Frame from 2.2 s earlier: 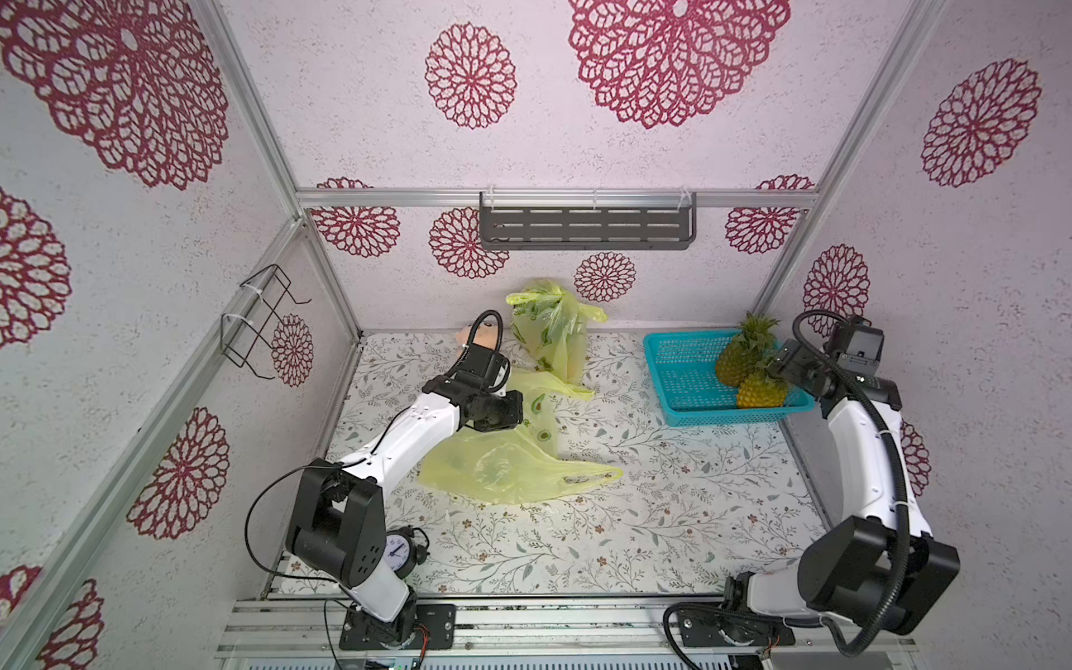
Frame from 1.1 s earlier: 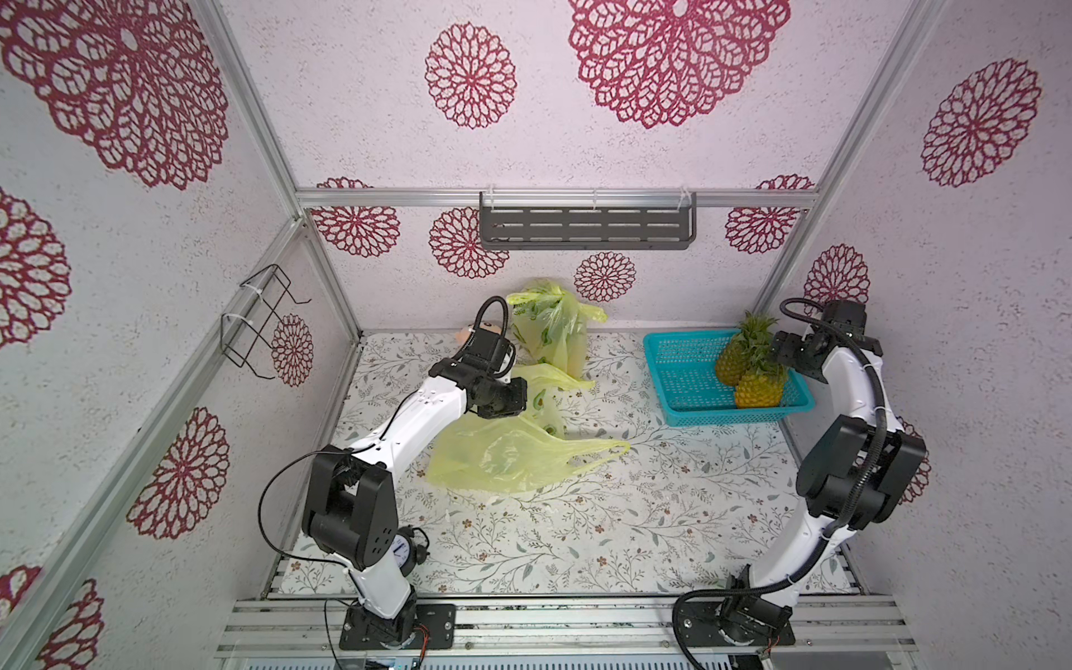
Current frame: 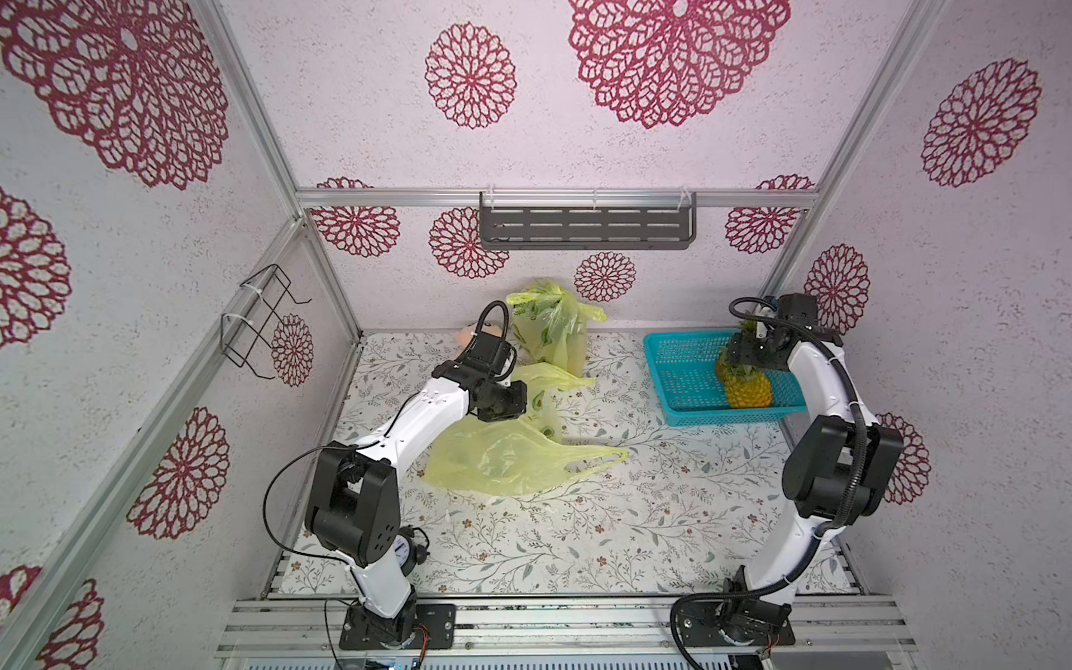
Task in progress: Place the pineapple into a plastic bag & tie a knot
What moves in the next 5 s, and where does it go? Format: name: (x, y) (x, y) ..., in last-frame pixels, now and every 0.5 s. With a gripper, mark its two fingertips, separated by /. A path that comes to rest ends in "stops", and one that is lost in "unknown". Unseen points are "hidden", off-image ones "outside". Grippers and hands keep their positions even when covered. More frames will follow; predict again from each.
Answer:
yellow pineapple: (749, 375) (752, 375) (755, 375) (743, 358) (678, 382) (605, 401) (577, 425) (559, 429) (555, 421) (551, 411) (551, 410)
robot's right gripper: (730, 352)/(767, 357) (747, 340)/(795, 349) (753, 346)/(766, 348) (763, 334)/(767, 335) (706, 340)/(710, 340) (633, 369)/(636, 369) (583, 398)/(586, 396) (569, 409)/(572, 406) (553, 400)/(559, 394) (598, 351)/(632, 343) (706, 335)/(746, 347)

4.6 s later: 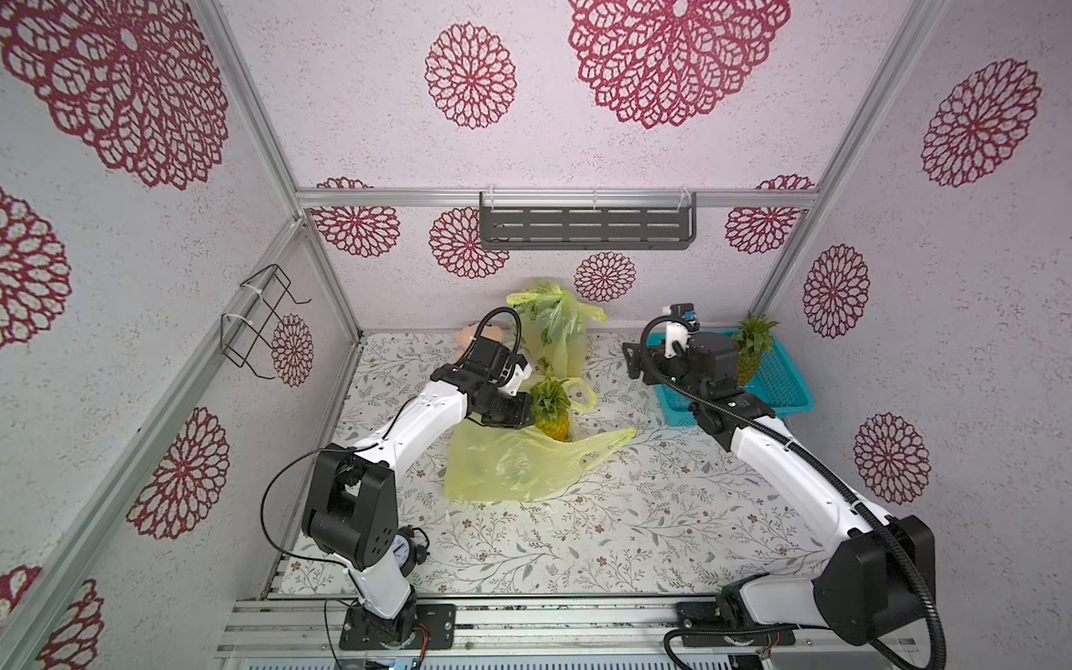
greenish-brown pineapple: (742, 352) (742, 352) (742, 352) (740, 353) (733, 344) (700, 359) (652, 397) (613, 416) (582, 424) (562, 433) (550, 443)
robot's right gripper: (624, 346)/(660, 343) (720, 330)/(759, 344) (747, 312)/(785, 327) (749, 317)/(760, 320) (754, 319)/(759, 321) (710, 301)/(715, 301) (652, 362)/(656, 362) (628, 364)/(631, 364) (592, 390)/(594, 390) (574, 401)/(577, 400) (544, 421)/(547, 418)

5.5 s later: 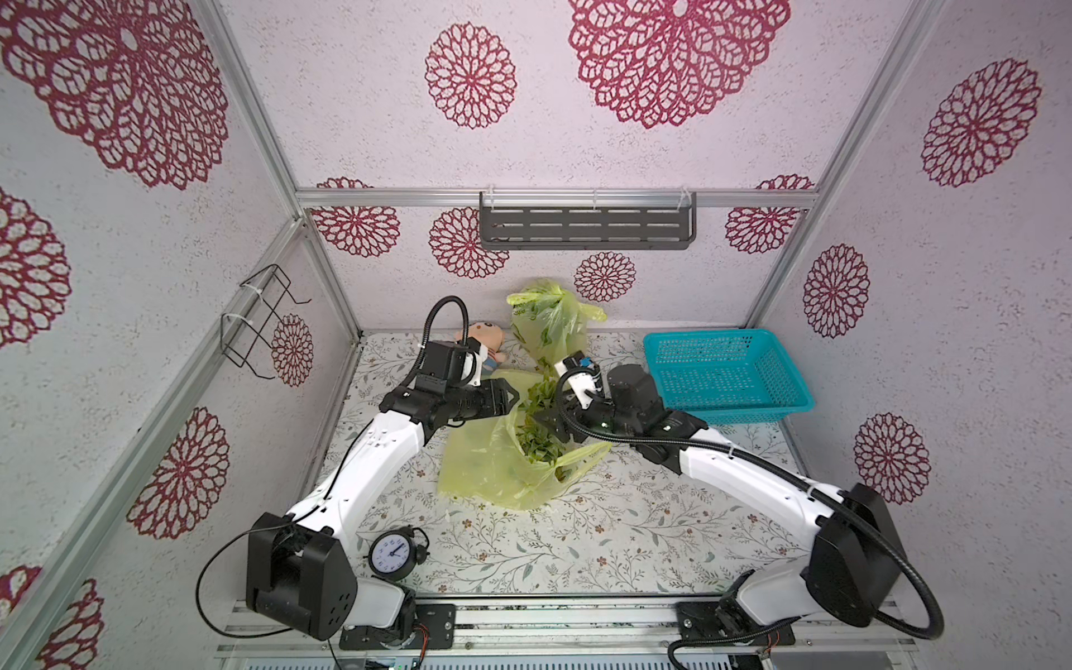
greenish-brown pineapple: (538, 449) (536, 452) (536, 452) (536, 452) (536, 452) (539, 446) (548, 421) (534, 427) (533, 419) stops
yellow-green plastic bag with avocado print: (518, 446) (518, 447) (519, 444) (519, 444) (523, 441) (538, 428) (562, 397) (546, 388) (544, 389) (541, 394) (539, 397)
robot's left gripper: (495, 402)/(519, 398) (541, 391)/(581, 411) (590, 430)/(615, 454) (597, 447)/(598, 447) (590, 444)/(590, 444) (553, 426)/(554, 426) (498, 349)/(499, 350) (465, 304)/(466, 305) (466, 308)/(467, 308) (471, 343)/(483, 346) (440, 364)/(483, 377)
robot's right gripper: (536, 415)/(556, 398) (626, 375)/(658, 379) (645, 382)/(671, 396) (601, 390)/(620, 400) (577, 400)/(581, 402) (599, 347)/(599, 348) (636, 285)/(637, 285) (634, 295)/(635, 296) (634, 317)/(635, 317) (631, 347)/(635, 349) (643, 357)/(672, 351)

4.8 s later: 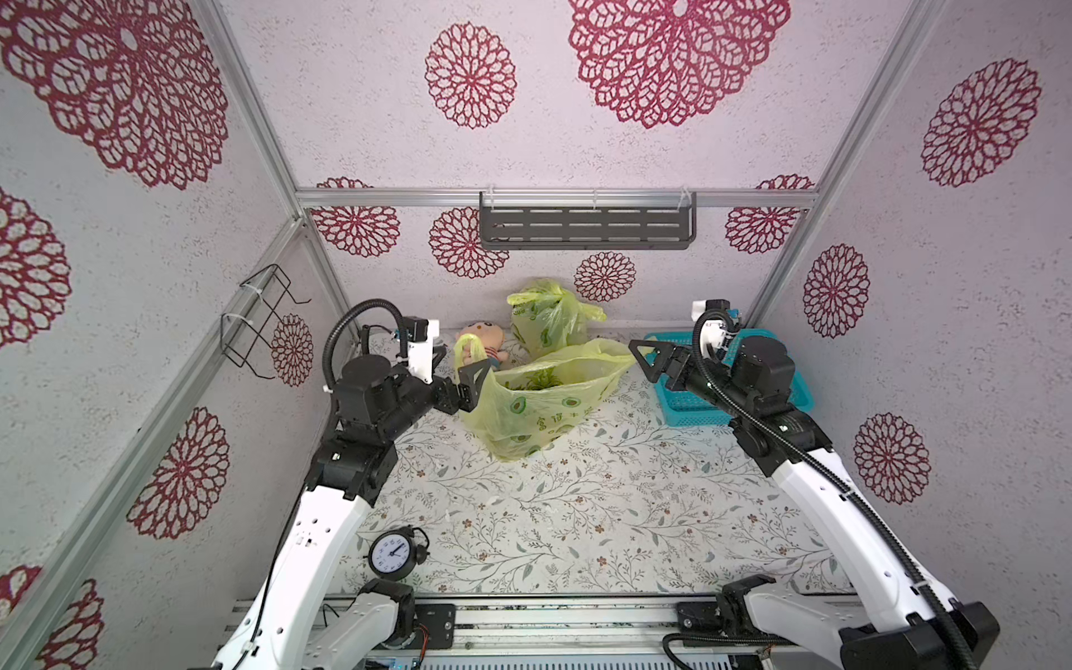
robot's left gripper: (447, 350)/(488, 363) (442, 364)/(484, 377) (464, 341)/(498, 353) (480, 338)/(487, 340) (491, 323)/(492, 323) (521, 339)/(522, 339) (546, 347)/(546, 348) (554, 347)/(554, 348) (554, 335)/(554, 335) stops
robot's right gripper: (631, 344)/(654, 347) (638, 377)/(670, 368) (609, 351)/(635, 334) (590, 337)/(612, 318) (605, 326)/(607, 325) (576, 355)/(577, 354) (578, 371)/(595, 353) (630, 327)/(659, 317) (604, 303)/(624, 300) (567, 305)/(582, 301) (546, 323)/(556, 317)

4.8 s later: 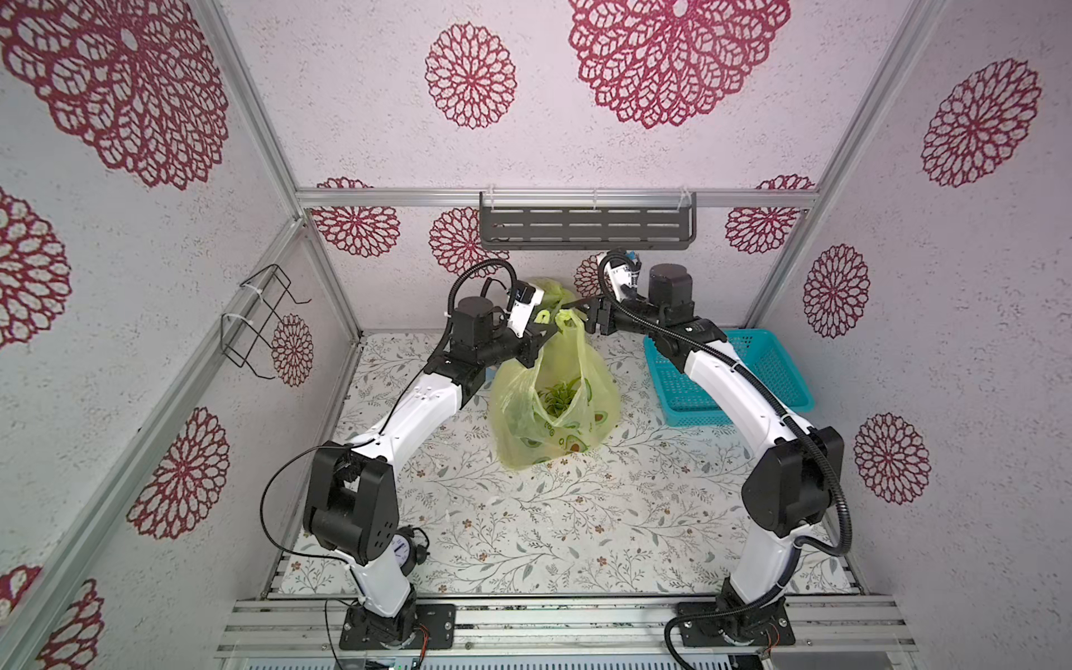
robot's left gripper: (557, 328)/(557, 329) (565, 337)/(565, 337) (541, 348)/(557, 363) (536, 321)/(558, 347) (556, 326)/(567, 343) (552, 342)/(553, 342) (535, 345)/(536, 345) (537, 343)/(538, 343) (536, 348)/(537, 348) (533, 360)/(533, 360) (499, 349)/(522, 358)
robot's right gripper: (561, 309)/(574, 305) (546, 323)/(551, 318) (549, 322)/(550, 322) (550, 321)/(550, 321) (550, 320)/(550, 320) (559, 315)/(559, 315) (571, 335)/(572, 335) (542, 393)/(543, 392) (539, 380)/(540, 379) (536, 350)/(537, 350) (533, 354)/(534, 354)

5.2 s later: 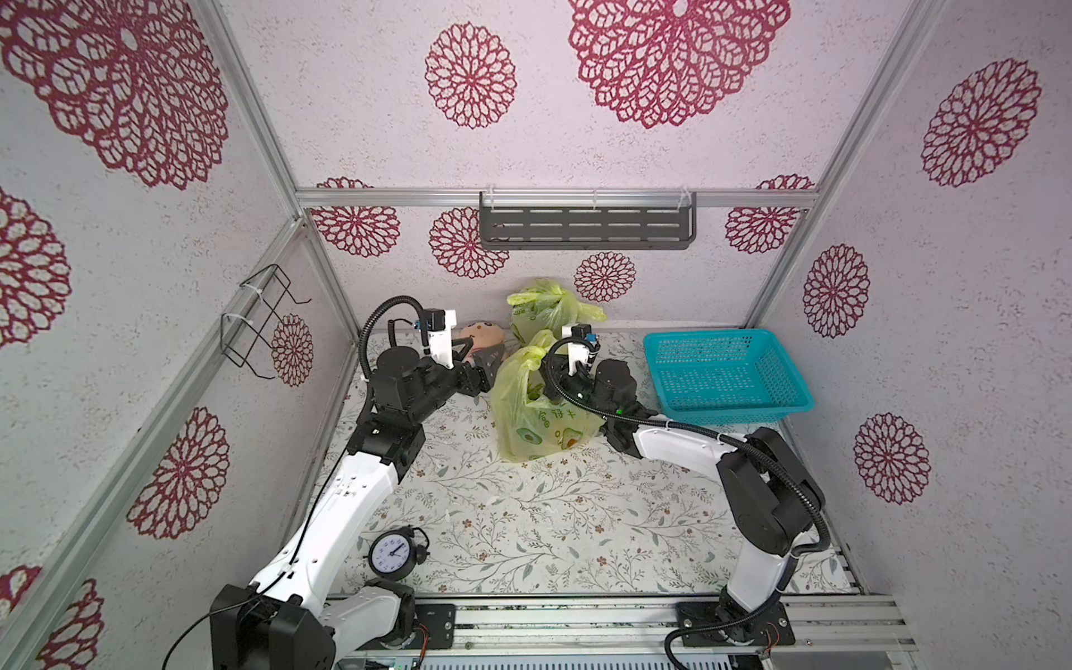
robot's left gripper: (472, 341)/(502, 346) (492, 339)/(511, 338) (517, 362)/(526, 362) (532, 383)/(540, 384) (526, 383)/(539, 386) (504, 362)/(526, 369) (511, 345)/(525, 337) (521, 340)/(527, 334) stops

